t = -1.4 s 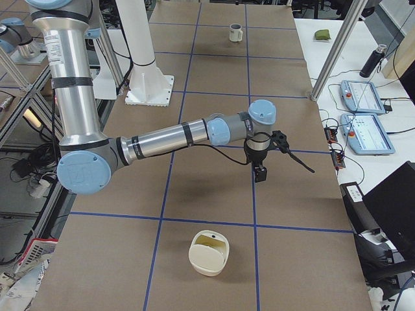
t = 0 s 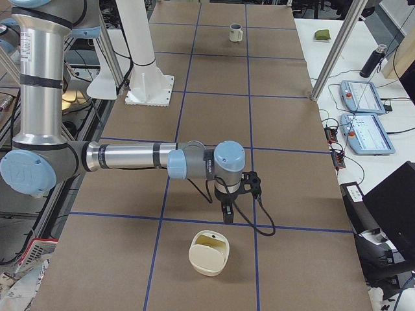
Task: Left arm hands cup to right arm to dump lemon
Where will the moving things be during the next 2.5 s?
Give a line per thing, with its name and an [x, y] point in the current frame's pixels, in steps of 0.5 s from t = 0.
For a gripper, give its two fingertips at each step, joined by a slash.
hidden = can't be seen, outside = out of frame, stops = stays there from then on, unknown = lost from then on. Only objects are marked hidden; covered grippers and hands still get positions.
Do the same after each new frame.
robot's right gripper: [224, 197]/[227, 219] [211, 203]/[212, 227] [212, 204]/[214, 227] stops

